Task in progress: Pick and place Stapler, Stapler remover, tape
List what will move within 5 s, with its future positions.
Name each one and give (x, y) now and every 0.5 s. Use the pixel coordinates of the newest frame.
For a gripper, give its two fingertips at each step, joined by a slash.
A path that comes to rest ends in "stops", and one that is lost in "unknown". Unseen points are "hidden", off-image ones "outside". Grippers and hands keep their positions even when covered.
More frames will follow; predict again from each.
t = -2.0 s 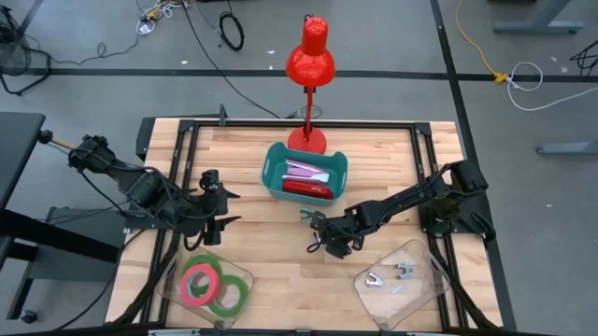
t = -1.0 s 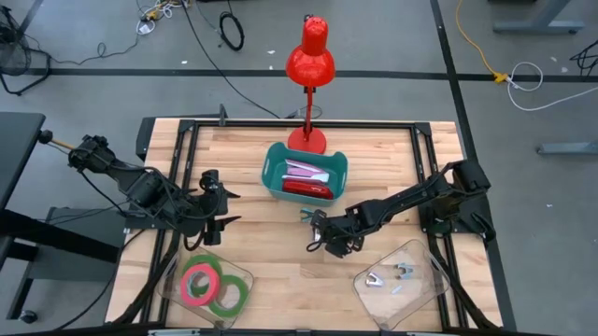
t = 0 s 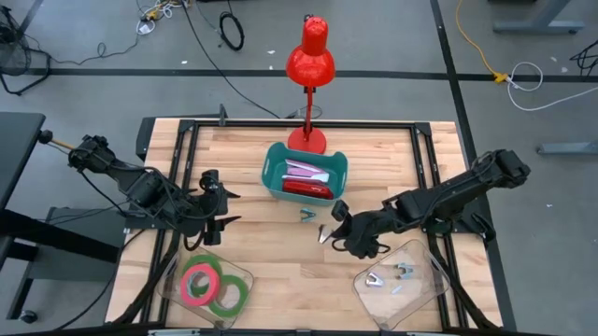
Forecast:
black staple remover: (324, 233) (331, 249) (341, 268) (352, 278) (367, 286) (380, 289) (396, 291) (396, 285) (397, 284) hidden (397, 285)
robot's right gripper: (333, 235)/(333, 235) (341, 248)/(341, 248) (351, 268)/(351, 268) (362, 279)/(362, 278) (376, 286)/(376, 285) (389, 293)/(389, 293) (406, 294)/(406, 294) (404, 281)/(404, 281) (403, 283)/(400, 280) (389, 288)/(380, 276) (360, 265)/(354, 251)

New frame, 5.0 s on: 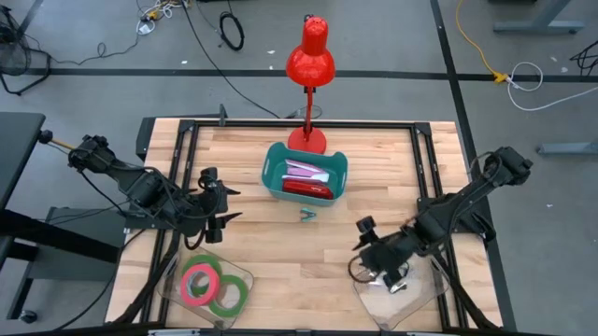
robot's right gripper: (360, 265)/(354, 251) (332, 240)/(328, 227) (313, 233)/(311, 219) (309, 235)/(307, 223) (306, 227)/(305, 217) (306, 224)/(305, 216) (307, 237)/(306, 226) (308, 230)/(307, 222) (307, 225)/(307, 217) stops

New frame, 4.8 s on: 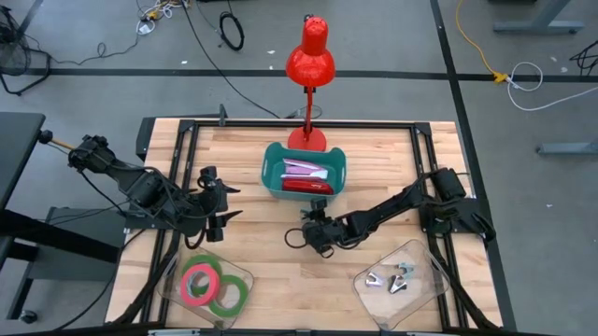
teal staple remover: (307, 216) (307, 216) (307, 215) (307, 215) (305, 231) (321, 243) (342, 254) (358, 268) (375, 281) (380, 287) hidden
robot's left gripper: (240, 192)/(242, 210) (240, 192)/(242, 210) (240, 192)/(242, 210) (240, 192)/(242, 210) (240, 192)/(242, 210) (240, 201)/(240, 217) (242, 212)/(242, 213) (245, 206)/(245, 206) (243, 201)/(243, 201) (238, 199)/(238, 199) (236, 194)/(236, 194)
robot's right gripper: (306, 222)/(305, 215) (306, 220)/(305, 217) (306, 219)/(306, 219) (303, 216)/(303, 216) (303, 233)/(303, 233) (319, 250)/(319, 250) (353, 254)/(353, 254) (373, 269)/(373, 269) (383, 287)/(383, 287) (393, 301)/(393, 301) (394, 304)/(394, 304)

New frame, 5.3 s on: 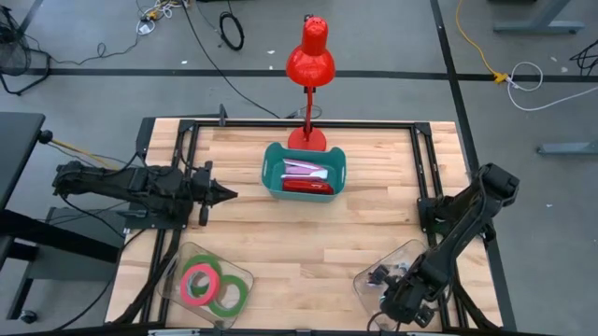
robot's right gripper: (391, 306)/(391, 306) (383, 303)/(382, 302) (386, 309)/(379, 300) (394, 300)/(387, 291) (376, 280)/(372, 272) (363, 272)/(361, 267) (360, 275)/(358, 270) stops

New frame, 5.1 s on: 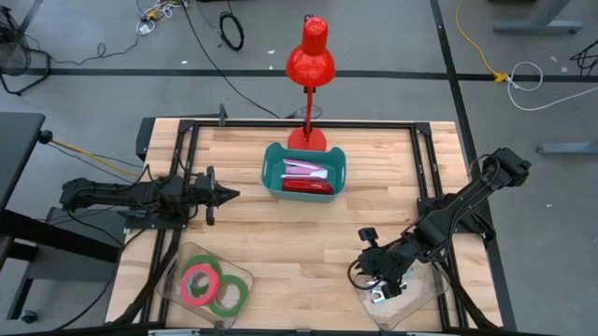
robot's right gripper: (358, 274)/(357, 269) (353, 276)/(352, 271) (334, 250)/(334, 250) (325, 221)/(325, 221) (313, 199)/(313, 199) (319, 189)/(319, 189) (342, 196)/(342, 196) (356, 192)/(356, 192) (366, 192)/(366, 192) (373, 188)/(373, 188) (376, 190)/(376, 190)

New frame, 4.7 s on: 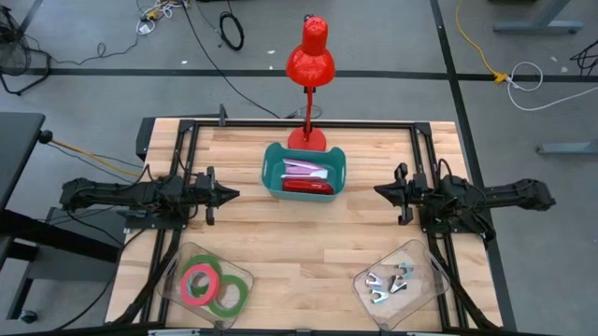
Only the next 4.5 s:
robot's right gripper: (375, 188)/(375, 188) (376, 191)/(376, 191) (376, 198)/(376, 198) (377, 204)/(377, 204) stops

